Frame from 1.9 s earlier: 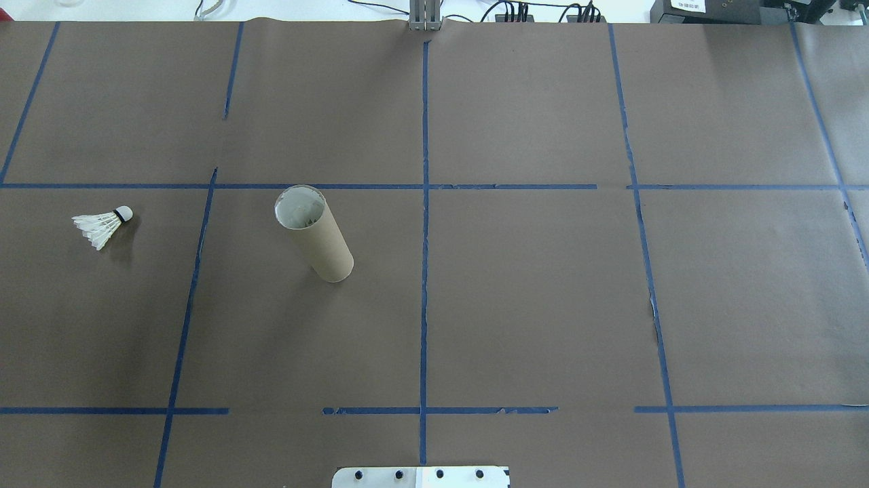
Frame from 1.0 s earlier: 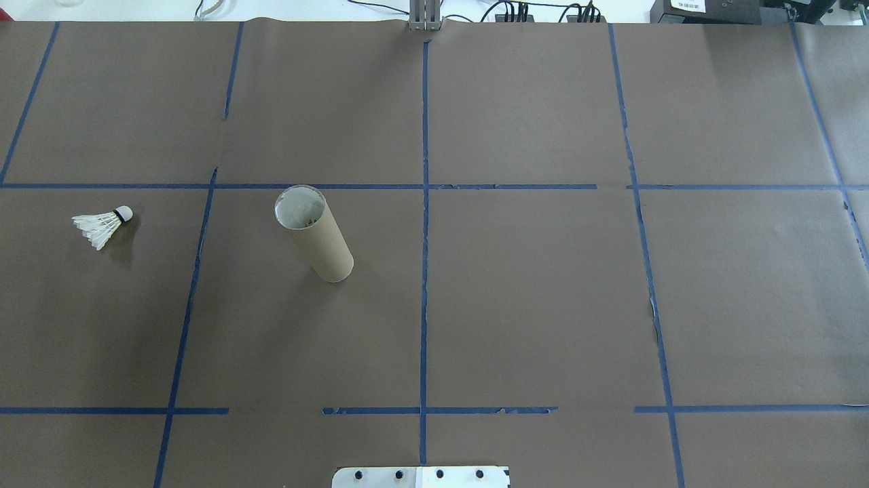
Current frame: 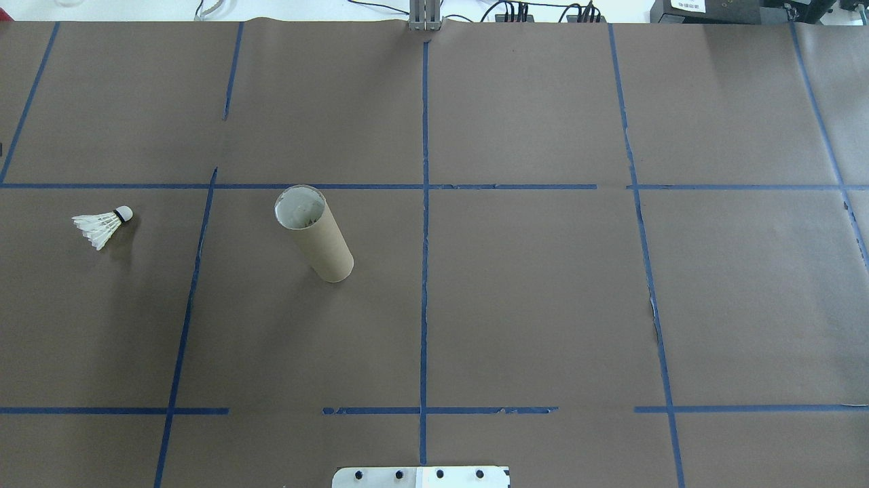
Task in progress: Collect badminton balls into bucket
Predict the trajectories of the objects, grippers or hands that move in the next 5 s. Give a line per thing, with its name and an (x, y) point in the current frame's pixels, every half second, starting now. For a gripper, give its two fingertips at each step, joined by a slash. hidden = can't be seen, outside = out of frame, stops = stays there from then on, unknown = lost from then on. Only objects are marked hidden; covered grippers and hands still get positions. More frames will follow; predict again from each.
white feather shuttlecock: (102, 225) (102, 225) (102, 225) (102, 225) (102, 225) (102, 225) (103, 224) (111, 220) (126, 210) (143, 182) (156, 129)
black robot gripper: outside (65, 191)/(29, 216) (83, 196)/(48, 223) (95, 200)/(61, 228) (107, 197)/(75, 227) (118, 201)/(86, 228) (118, 210)/(95, 224) (121, 211)/(113, 215) (139, 200)/(130, 205) (160, 172)/(151, 177) (182, 118)/(173, 122)

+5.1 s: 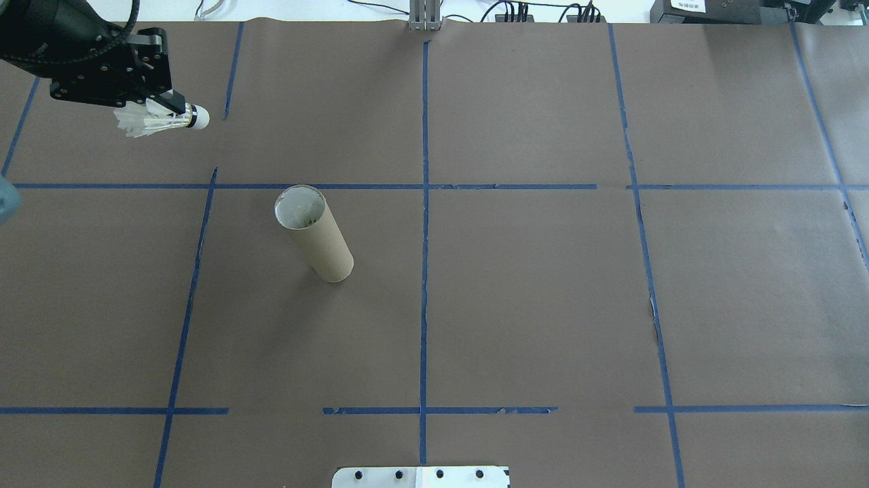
white feather shuttlecock: (157, 118) (205, 144) (246, 167) (252, 162) (268, 177) (289, 198) (296, 204) stops
black robot gripper: (185, 106)/(176, 110) (239, 139)/(231, 141) (281, 169)/(273, 170) (284, 168)/(275, 168) (294, 183)/(286, 183) (311, 198)/(296, 196) (325, 191)/(292, 181) (297, 155)/(259, 142) (186, 105)/(156, 89) (109, 95)/(82, 79) outside

